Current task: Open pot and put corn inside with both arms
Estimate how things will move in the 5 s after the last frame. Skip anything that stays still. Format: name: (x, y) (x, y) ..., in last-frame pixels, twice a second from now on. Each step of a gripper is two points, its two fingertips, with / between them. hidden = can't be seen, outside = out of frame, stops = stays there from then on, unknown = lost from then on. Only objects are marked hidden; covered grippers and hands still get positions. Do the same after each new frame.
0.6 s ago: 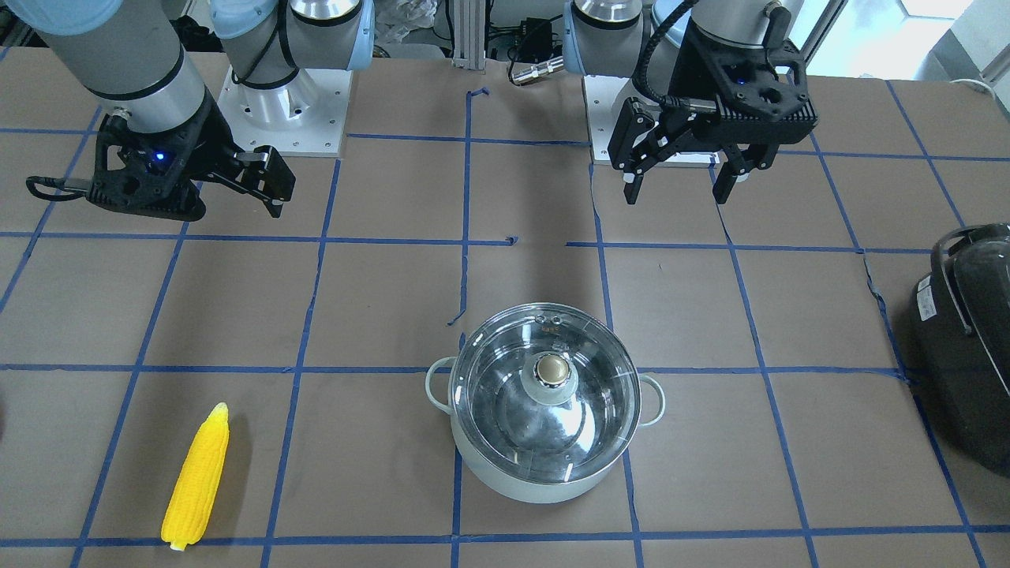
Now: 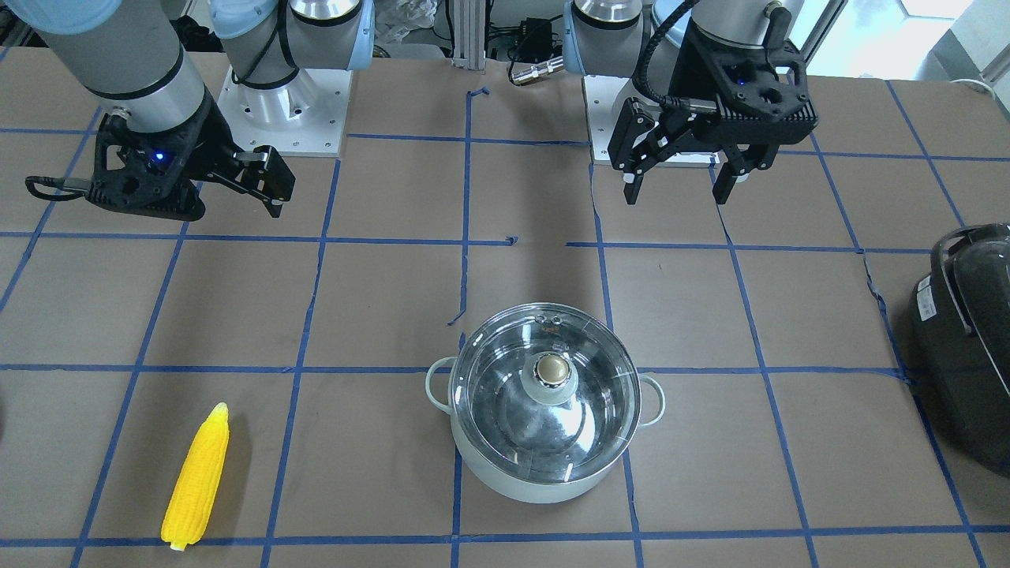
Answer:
glass pot lid: (544, 391) (544, 391) (544, 391) (544, 391) (544, 391) (544, 391) (544, 391) (544, 391) (544, 391) (542, 391) (599, 409)
robot's left gripper: (711, 199)/(630, 200) (712, 199)/(631, 200) (713, 198)/(632, 199) (715, 196)/(634, 197) (705, 219)/(625, 220) (670, 302)/(598, 311) (614, 365)/(542, 375) (581, 379)/(514, 388) (567, 381)/(522, 387) (565, 382)/(527, 387) (601, 389)/(561, 394)
robot's right gripper: (276, 210)/(199, 201) (276, 211)/(199, 202) (278, 211)/(202, 202) (279, 210)/(204, 201) (278, 211)/(203, 202) (277, 217)/(202, 208) (254, 284)/(178, 272) (241, 347)/(168, 334) (230, 414)/(163, 400) (233, 457)/(170, 446) (233, 467)/(175, 455)

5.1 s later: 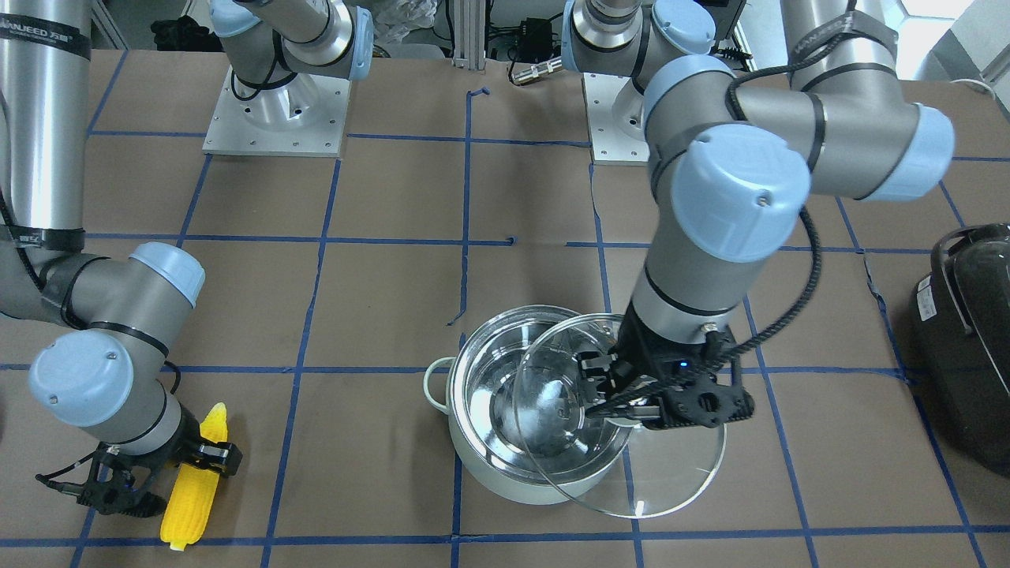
yellow corn cob: (197, 476) (207, 474) (217, 472) (385, 444) (509, 413) (540, 408) stops
glass pot lid: (619, 415) (701, 413) (783, 411) (789, 395) (772, 392) stops
robot's left gripper: (636, 398)/(596, 403) (778, 413)/(740, 416) (829, 399)/(796, 403) (806, 381)/(776, 385) (793, 379)/(763, 382) (816, 374)/(761, 381) (844, 319)/(777, 322) (765, 223)/(685, 228) (695, 193)/(613, 196) (713, 196)/(629, 196) (725, 201)/(641, 196)
robot's right gripper: (230, 468)/(178, 457) (202, 480)/(174, 474) (253, 458)/(222, 454) (438, 416)/(411, 417) (543, 384)/(519, 388) (563, 385)/(514, 394) (556, 383)/(486, 395) (422, 347)/(343, 347) (329, 288)/(246, 281) (293, 251)/(208, 241) (292, 219)/(207, 212)

